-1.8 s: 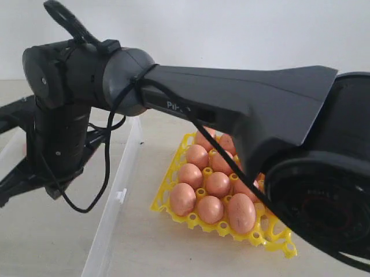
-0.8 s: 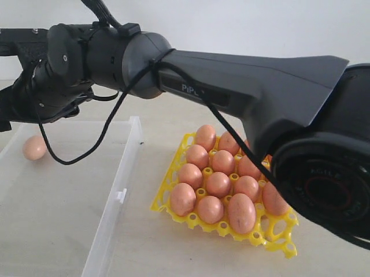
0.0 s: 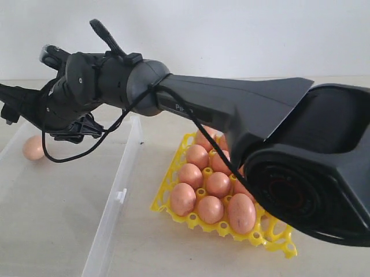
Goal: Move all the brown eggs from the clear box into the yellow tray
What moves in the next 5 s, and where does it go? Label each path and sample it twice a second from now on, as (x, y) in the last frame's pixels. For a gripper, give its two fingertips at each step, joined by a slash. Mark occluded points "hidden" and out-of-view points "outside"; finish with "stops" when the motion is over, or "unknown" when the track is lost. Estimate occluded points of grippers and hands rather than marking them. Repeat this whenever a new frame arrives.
robot's right gripper: (10, 118)/(55, 134) (11, 134)/(54, 146) (18, 140)/(61, 147) (60, 120)/(101, 102) (84, 108)/(123, 85) (111, 148)/(144, 122) (114, 164)/(148, 139) (121, 153)/(136, 144) (109, 137)/(127, 126) (97, 126)/(98, 126) (111, 138)/(111, 138)

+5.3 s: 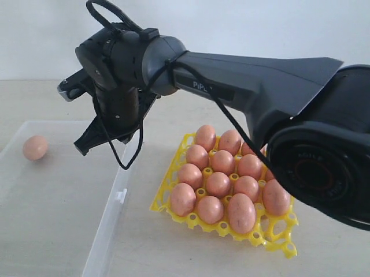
brown egg: (35, 148) (34, 148) (33, 148) (33, 148) (33, 148) (40, 147) (50, 145) (61, 144) stops
clear plastic box: (57, 197) (56, 197) (55, 197) (55, 197) (55, 197) (59, 197) (66, 197) (72, 197) stops
robot's right gripper: (125, 138)/(125, 138) (139, 141)/(139, 141) (133, 124)/(134, 124) (110, 138)/(110, 138) (117, 143)/(117, 143) (125, 141)/(125, 141) (135, 142)/(135, 142) (148, 142)/(148, 142) (150, 141)/(150, 141) (138, 149)/(138, 149) (148, 144)/(148, 144)

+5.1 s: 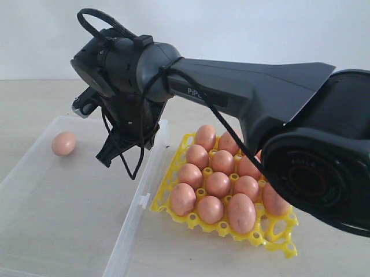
brown egg: (64, 144) (67, 143) (71, 142) (75, 141) stops
clear plastic box: (73, 197) (76, 197) (79, 197) stops
robot's right gripper: (148, 144)/(148, 144) (156, 155)/(156, 155) (157, 154)/(157, 154) (73, 127)/(74, 127) (46, 131)/(84, 140) (61, 123)/(94, 137) (66, 123)/(98, 136) (66, 132)/(97, 144) (63, 133)/(94, 145) (66, 135)/(91, 144) (67, 135)/(91, 141)

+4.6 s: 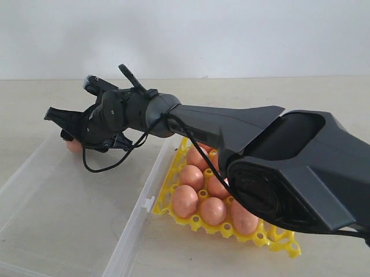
brown egg: (76, 141) (76, 133) (88, 107) (174, 138) (259, 170) (284, 203) (276, 215) (273, 213) (273, 220) (272, 218) (272, 217)
robot's right gripper: (67, 136)/(90, 144) (65, 127)/(90, 131) (57, 92)/(86, 91) (150, 96)/(176, 91) (260, 179)/(288, 169) (273, 212)/(301, 202) (263, 232)/(290, 218) (262, 223)/(289, 209) (262, 231)/(289, 218) (262, 228)/(288, 214) (262, 228)/(288, 214)

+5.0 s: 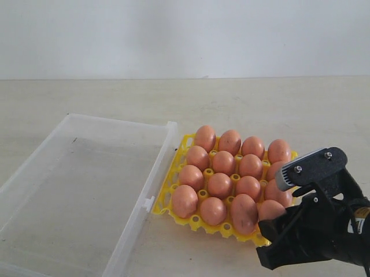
brown egg: (272, 217) (273, 219) (273, 219) (273, 220) (274, 221) (275, 222) (275, 223) (276, 224) stops
robot's right gripper: (262, 228)/(288, 214) (262, 229)/(288, 216) (262, 230)/(288, 216) (262, 231)/(288, 217) (262, 231)/(289, 218) (262, 229)/(288, 216) (260, 241)/(293, 227) (265, 229)/(301, 217) (253, 158)/(291, 146) (192, 104)/(231, 89) (64, 101)/(66, 101)

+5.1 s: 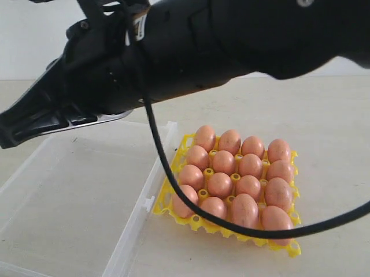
robot's right gripper: (46, 100)/(47, 99) (45, 94)/(46, 93) (46, 91)/(48, 90) (151, 63)/(152, 63) (327, 106)/(328, 106) outside outside outside outside outside outside

